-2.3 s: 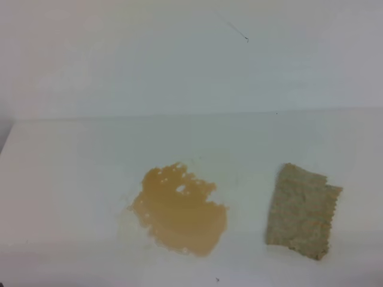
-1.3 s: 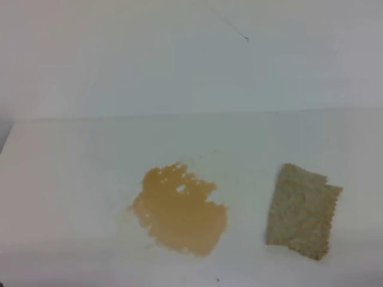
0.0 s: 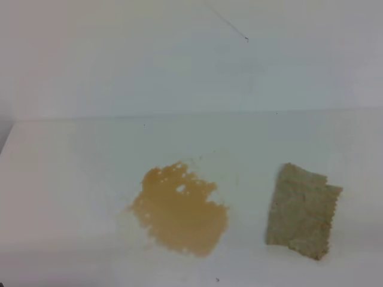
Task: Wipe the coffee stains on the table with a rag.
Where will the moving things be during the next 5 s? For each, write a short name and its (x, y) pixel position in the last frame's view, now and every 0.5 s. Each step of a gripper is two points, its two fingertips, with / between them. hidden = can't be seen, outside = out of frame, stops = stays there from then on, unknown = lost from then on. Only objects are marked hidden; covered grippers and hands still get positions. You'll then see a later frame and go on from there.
green patterned rag: (302, 211) (302, 211) (302, 211) (302, 211) (302, 211) (302, 211) (300, 210) (289, 206) (247, 206) (203, 213) (183, 218)
robot's right gripper: outside outside outside outside (318, 181)/(341, 170) (292, 194)/(324, 183) (293, 212)/(319, 204) (295, 216)/(298, 215) (254, 214)/(255, 213) (204, 229)/(205, 228) (188, 222)/(189, 221)

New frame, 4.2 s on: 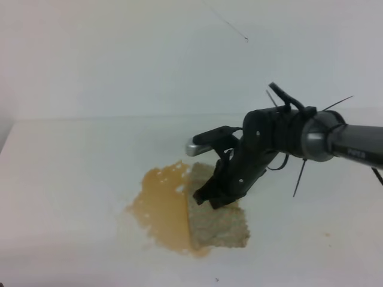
green patterned rag: (216, 209) (192, 217) (175, 218) (159, 219) (152, 210) (181, 176) (202, 169) (213, 188) (180, 231) (183, 237) (181, 214)
robot's right gripper: (226, 223)/(228, 222) (194, 227)/(196, 226) (180, 209)/(181, 208) (143, 192)/(144, 191) (160, 215)/(161, 214) (196, 180)/(197, 180) (212, 175)/(213, 174) (214, 208)/(215, 208) (173, 270)/(174, 269) (203, 244)/(204, 244) (171, 202)/(172, 202)

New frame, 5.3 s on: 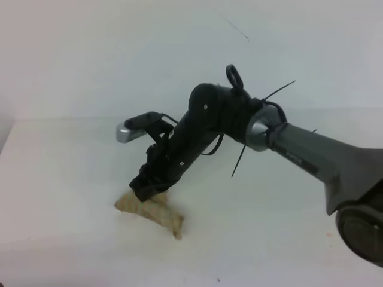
green patterned rag: (152, 210) (185, 185) (219, 159) (250, 149) (280, 142) (298, 197) (290, 213) stops
robot's right gripper: (143, 197)/(144, 196) (160, 186)/(161, 185) (216, 150)/(217, 150) (247, 102)/(248, 101) (287, 96)/(288, 96) (301, 164)/(314, 156) (324, 120)/(347, 106) outside outside outside outside

